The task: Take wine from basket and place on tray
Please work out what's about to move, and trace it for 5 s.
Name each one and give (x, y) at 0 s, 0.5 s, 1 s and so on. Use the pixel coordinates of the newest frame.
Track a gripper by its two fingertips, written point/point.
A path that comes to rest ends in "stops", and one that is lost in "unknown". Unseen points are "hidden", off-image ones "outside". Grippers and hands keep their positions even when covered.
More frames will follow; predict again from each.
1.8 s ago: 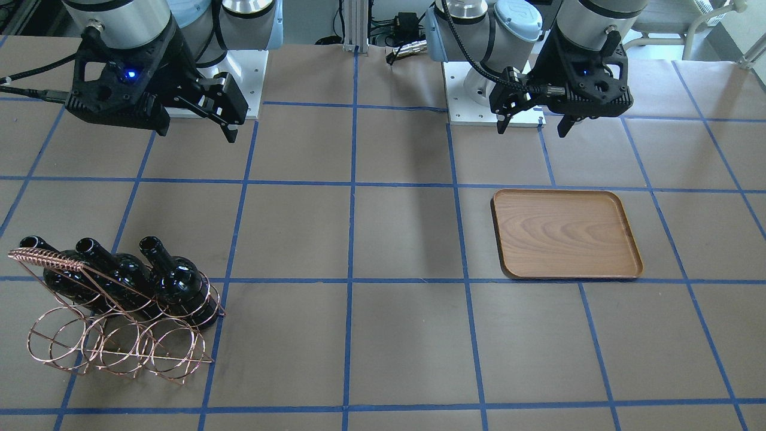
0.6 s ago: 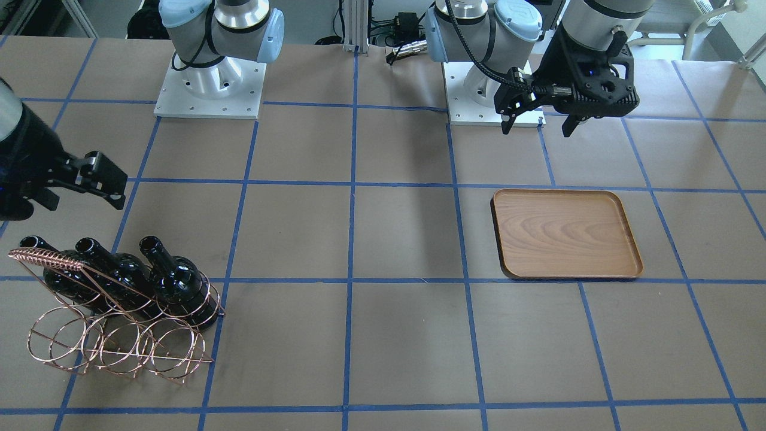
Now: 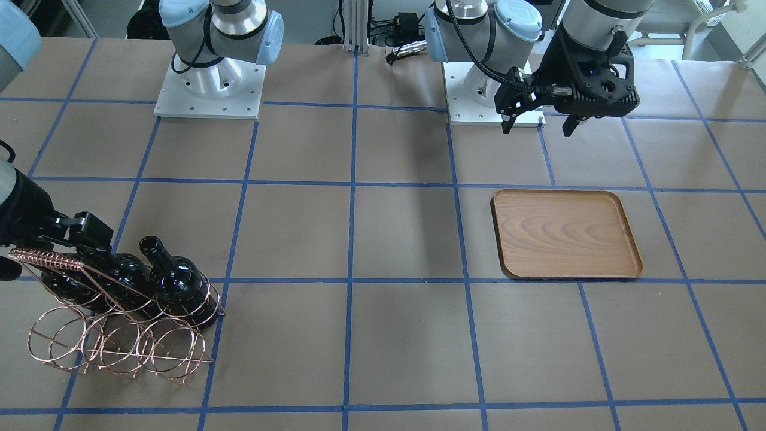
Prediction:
dark wine bottle: (124, 280) (124, 280) (124, 280) (122, 276) (110, 259) (160, 235) (257, 207) (351, 181) (379, 211) (382, 215) (383, 217)
robot's right gripper: (105, 249)/(51, 247) (126, 255)/(73, 251) (125, 251)/(79, 248) (114, 247)/(93, 246) (87, 211)/(63, 210) (85, 85)/(59, 82) (218, 60)/(195, 57) (358, 135)/(339, 131) (390, 174)/(373, 169) (394, 183)/(377, 178) (401, 184)/(358, 174)

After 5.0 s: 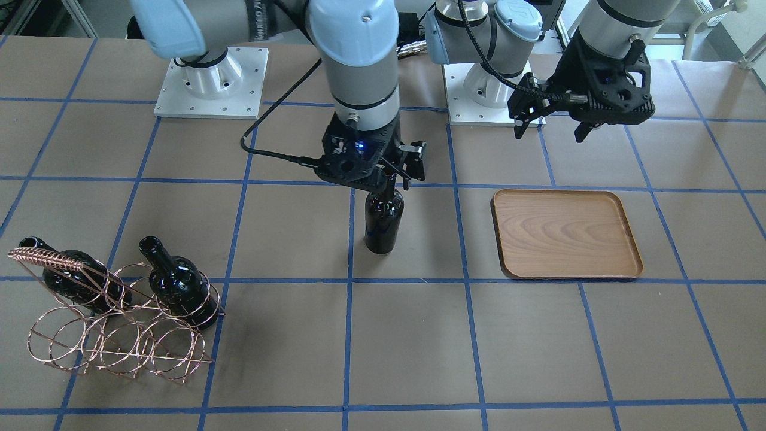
dark wine bottle: (383, 217) (383, 217) (383, 217) (383, 217) (383, 217) (383, 217) (383, 217) (383, 217) (411, 216) (447, 214) (486, 213)
robot's left gripper: (574, 137)/(519, 134) (561, 145)/(504, 140) (482, 144)/(425, 135) (424, 158)/(369, 146) (412, 187)/(361, 174) (411, 198)/(363, 185) (404, 199)/(370, 190) (397, 197)/(377, 192) (396, 195)/(379, 191) (428, 193)/(411, 188) (520, 193)/(502, 189)
robot's right gripper: (401, 184)/(358, 174) (256, 151)/(192, 148) (207, 129)/(140, 127) stops

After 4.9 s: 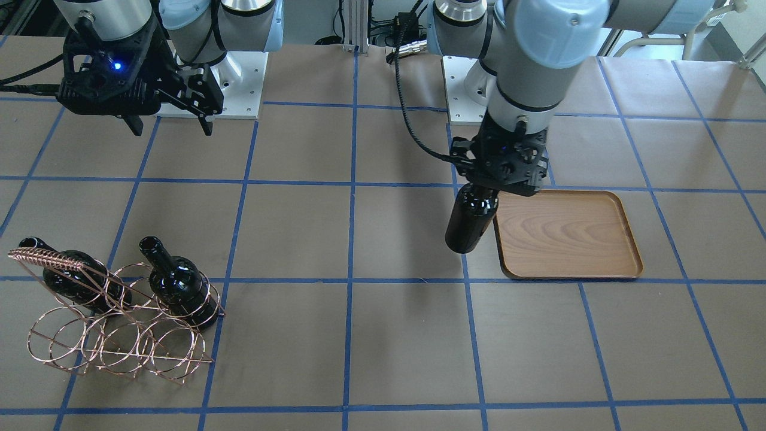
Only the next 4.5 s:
dark wine bottle: (473, 213) (520, 212) (568, 211) (589, 209) (586, 207) stops
robot's left gripper: (491, 194)/(473, 190) (595, 194)/(577, 189) (625, 194)/(609, 189) (627, 196)/(611, 192) (625, 199)/(609, 195) (640, 195)/(601, 188) (634, 186)/(583, 183) (567, 166)/(511, 162) (534, 144)/(478, 137) (530, 142)/(474, 134)

